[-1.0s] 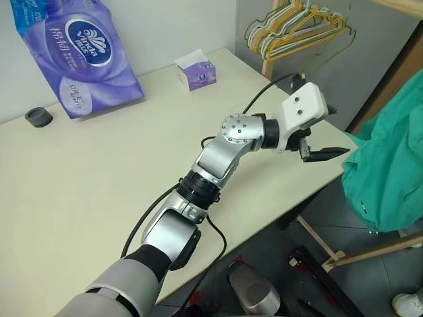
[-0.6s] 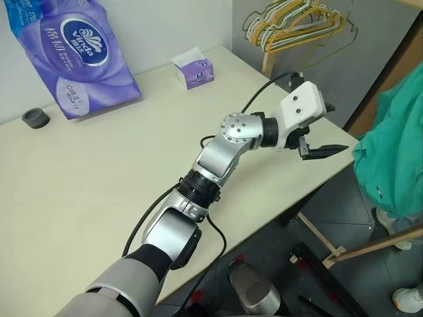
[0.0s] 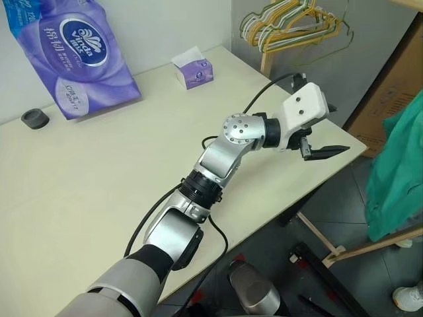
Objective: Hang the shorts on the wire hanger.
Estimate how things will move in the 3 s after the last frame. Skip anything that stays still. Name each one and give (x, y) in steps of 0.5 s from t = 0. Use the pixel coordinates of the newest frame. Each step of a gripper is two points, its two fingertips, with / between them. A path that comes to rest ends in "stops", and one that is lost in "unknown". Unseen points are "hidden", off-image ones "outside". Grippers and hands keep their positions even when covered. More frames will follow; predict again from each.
green shorts: (398, 170) (395, 173) (394, 177) (396, 180) (398, 184) (399, 185) (391, 171)
left gripper: (338, 109)/(350, 148) (342, 112)/(355, 151) (350, 114)/(362, 153) (356, 112)/(368, 150) (361, 110)/(373, 148) (360, 112)/(371, 150) (252, 120)/(276, 142)

